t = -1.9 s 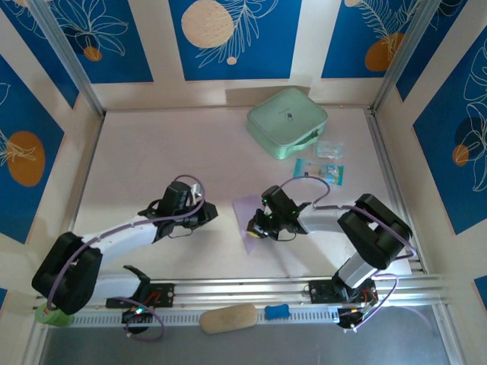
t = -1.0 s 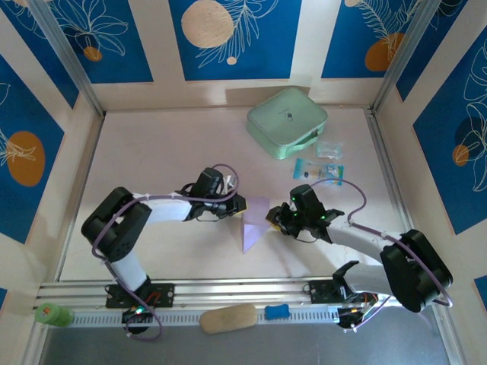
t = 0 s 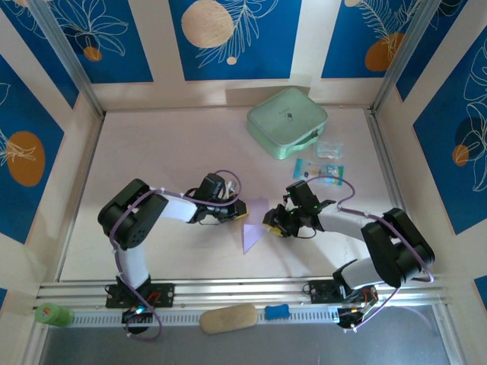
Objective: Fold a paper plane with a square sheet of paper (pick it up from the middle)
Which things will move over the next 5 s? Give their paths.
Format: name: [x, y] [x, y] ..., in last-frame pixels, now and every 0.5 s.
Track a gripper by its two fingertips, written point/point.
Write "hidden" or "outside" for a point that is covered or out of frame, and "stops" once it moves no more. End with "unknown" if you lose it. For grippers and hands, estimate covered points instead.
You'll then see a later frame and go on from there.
robot's right gripper: [265, 224]/[272, 229] [264, 223]/[270, 229] [263, 218]/[270, 224] [268, 216]/[275, 222] [266, 219]/[272, 223] [265, 216]/[271, 220] [264, 204]/[271, 208] [266, 202]/[274, 206] [265, 204]/[272, 209] [263, 207]/[270, 212] [260, 206]/[266, 210]

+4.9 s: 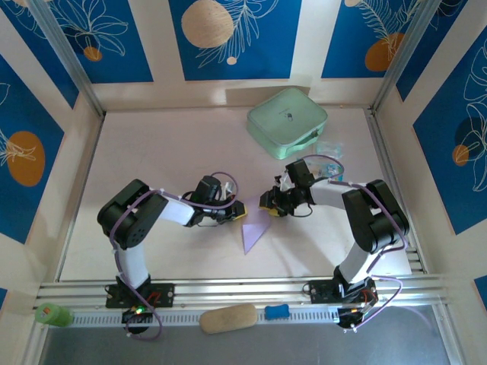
robot's left gripper: [246, 212]/[246, 212] [246, 212]/[246, 212] [246, 212]/[246, 212] [246, 213]/[246, 213] [247, 214]/[247, 214] [247, 214]/[247, 214] [242, 209]/[247, 208] [248, 233]/[257, 239] stops
robot's right gripper: [260, 207]/[267, 210] [258, 206]/[263, 209] [262, 206]/[262, 206] [269, 216]/[269, 216] [267, 214]/[269, 216] [266, 214]/[267, 215] [272, 210]/[272, 210] [277, 212]/[277, 212] stops

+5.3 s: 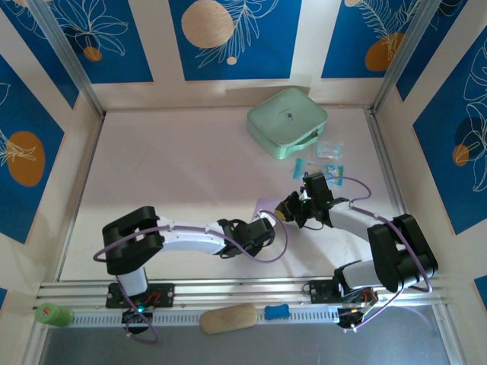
robot's right gripper: [277, 211]/[277, 211] [277, 211]/[277, 211] [278, 212]/[278, 212] [278, 211]/[278, 211] [278, 211]/[278, 211] [279, 211]/[279, 211] [283, 202]/[288, 210] [286, 202]/[292, 210] [278, 208]/[287, 217] [278, 215]/[282, 219] [277, 214]/[277, 214]

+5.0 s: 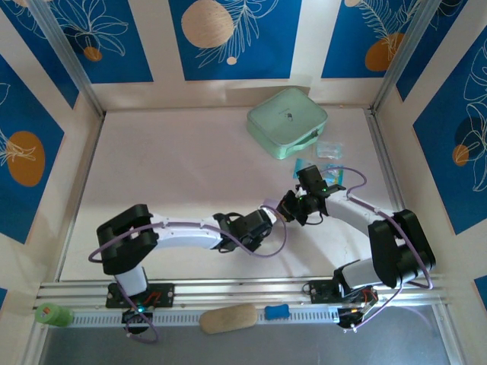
robot's left gripper: [253, 232]/[257, 236] [252, 233]/[254, 235] [252, 232]/[255, 236] [254, 232]/[255, 234] [254, 232]/[254, 233] [254, 233]/[254, 233] [255, 237]/[255, 237] [260, 238]/[260, 238] [263, 238]/[263, 238] [262, 236]/[262, 236] [261, 234]/[261, 234]
robot's right gripper: [277, 214]/[277, 214] [276, 213]/[276, 213] [276, 213]/[276, 213] [276, 212]/[276, 212] [276, 212]/[276, 212] [276, 212]/[276, 212] [276, 209]/[281, 215] [281, 203]/[286, 209] [282, 211]/[286, 215] [277, 211]/[279, 212] [269, 216]/[270, 217]

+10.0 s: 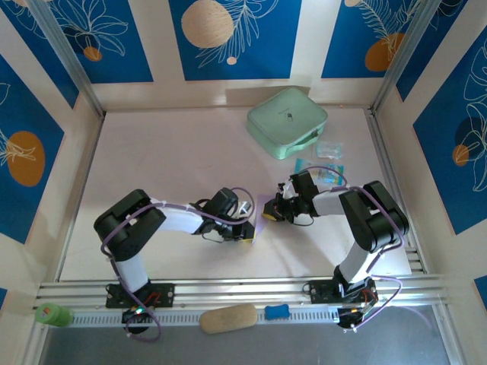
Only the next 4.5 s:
robot's left gripper: [253, 238]/[254, 238] [252, 239]/[255, 238] [251, 240]/[252, 240] [249, 241]/[251, 241] [249, 242]/[250, 242] [247, 244]/[248, 244] [255, 229]/[255, 229] [265, 224]/[265, 224] [259, 228]/[259, 228] [256, 234]/[256, 234]

